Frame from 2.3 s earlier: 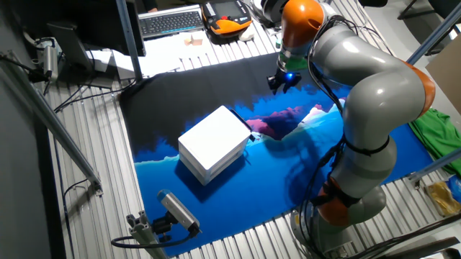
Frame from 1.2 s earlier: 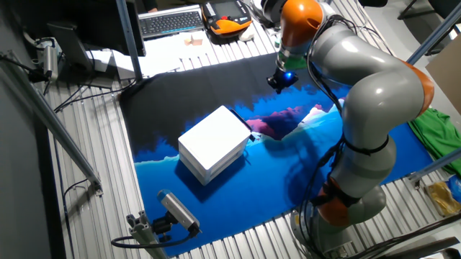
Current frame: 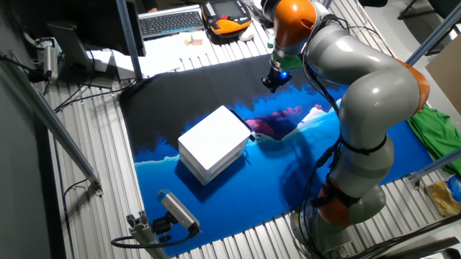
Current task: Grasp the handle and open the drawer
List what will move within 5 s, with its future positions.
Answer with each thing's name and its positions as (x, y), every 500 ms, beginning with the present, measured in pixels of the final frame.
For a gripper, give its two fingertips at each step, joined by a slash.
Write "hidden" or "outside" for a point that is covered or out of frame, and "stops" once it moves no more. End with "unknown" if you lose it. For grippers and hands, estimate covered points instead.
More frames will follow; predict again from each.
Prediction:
gripper: (272, 90)/(272, 90) (272, 90)/(272, 90) (272, 91)/(272, 91) (271, 91)/(271, 91) (267, 93)/(267, 93) (262, 97)/(262, 97) (259, 100)/(259, 100) (254, 103)/(254, 103) (253, 104)/(253, 104) (251, 106)/(251, 106) (250, 106)/(250, 106)

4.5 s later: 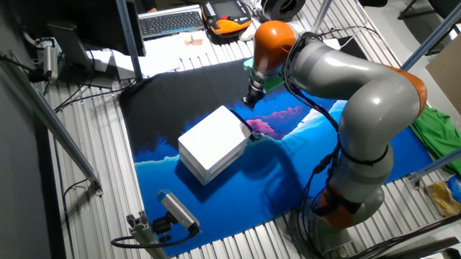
gripper: (251, 106)/(251, 106) (250, 106)/(250, 106) (248, 107)/(248, 107) (245, 107)/(245, 107) (244, 108)/(244, 108) (241, 109)/(241, 109) (240, 109)/(240, 109) stops

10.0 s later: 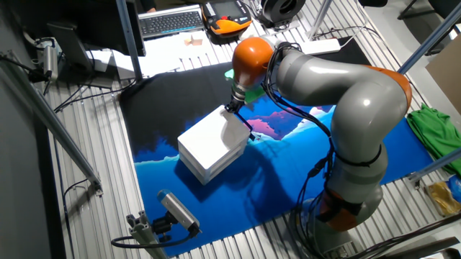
white plastic drawer with dark handle: (217, 138) (217, 138) (218, 137) (219, 136) (220, 136) (221, 135) (222, 134) (223, 134) (224, 133) stops
gripper: (235, 111)/(236, 110) (236, 110)/(237, 110) (237, 110)/(238, 109) (237, 109)/(239, 108) (239, 108)/(240, 107) (240, 107)/(241, 106) (241, 106)/(242, 105) (242, 104)/(243, 104) (243, 104)/(244, 103) stops

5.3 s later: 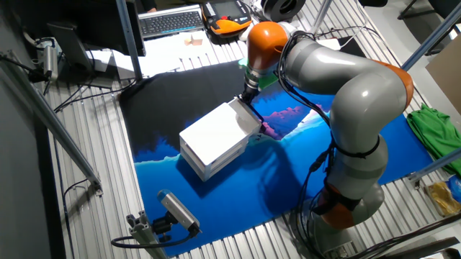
white plastic drawer with dark handle: (227, 131) (228, 130) (229, 129) (230, 129) (230, 129) (232, 128) (233, 127) (234, 127) (235, 126) stops
gripper: (247, 102)/(248, 101) (249, 101)/(250, 100) (249, 101)/(251, 101) (250, 101)/(251, 100) (250, 100)/(251, 100) (252, 99)/(253, 98) (252, 98)/(254, 98) (253, 98)/(254, 97) (255, 97)/(256, 96) stops

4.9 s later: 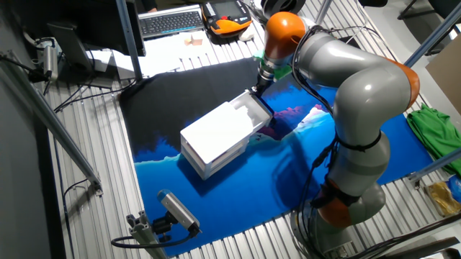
white plastic drawer with dark handle: (237, 124) (238, 124) (239, 123) (241, 123) (242, 122) (243, 121) (244, 121) (245, 120) stops
gripper: (257, 95)/(258, 94) (258, 95)/(259, 94) (259, 94)/(260, 93) (260, 94)/(261, 93) (262, 93)/(262, 92) (263, 92)/(264, 92) (264, 92)/(265, 91) (265, 91)/(266, 91) stops

